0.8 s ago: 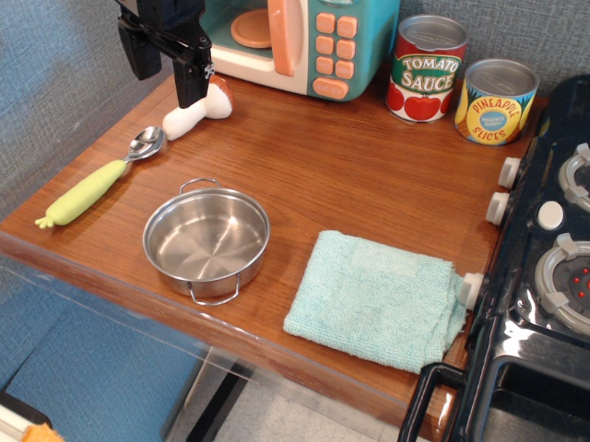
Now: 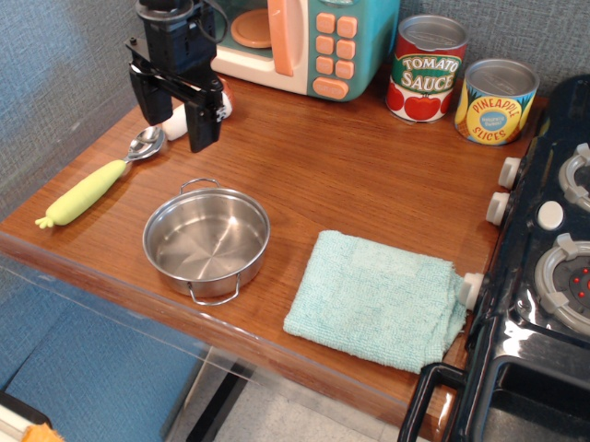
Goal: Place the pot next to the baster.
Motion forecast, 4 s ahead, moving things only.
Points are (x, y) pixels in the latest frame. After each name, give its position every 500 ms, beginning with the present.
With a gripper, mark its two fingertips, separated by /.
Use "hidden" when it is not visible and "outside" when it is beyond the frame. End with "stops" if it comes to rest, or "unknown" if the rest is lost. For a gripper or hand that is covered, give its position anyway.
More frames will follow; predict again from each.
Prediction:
small steel pot: (206, 242) (206, 242) (206, 242) (209, 244) (224, 250) (259, 171) (269, 160) (279, 149) (281, 146)
black robot gripper: (159, 122)/(204, 148) (148, 168)/(199, 195) (137, 214)/(194, 243) (147, 241)/(187, 262) (169, 250)/(178, 259) (204, 170)/(215, 178) (212, 151)/(234, 164) (221, 133)/(253, 150) (219, 95)/(261, 116)

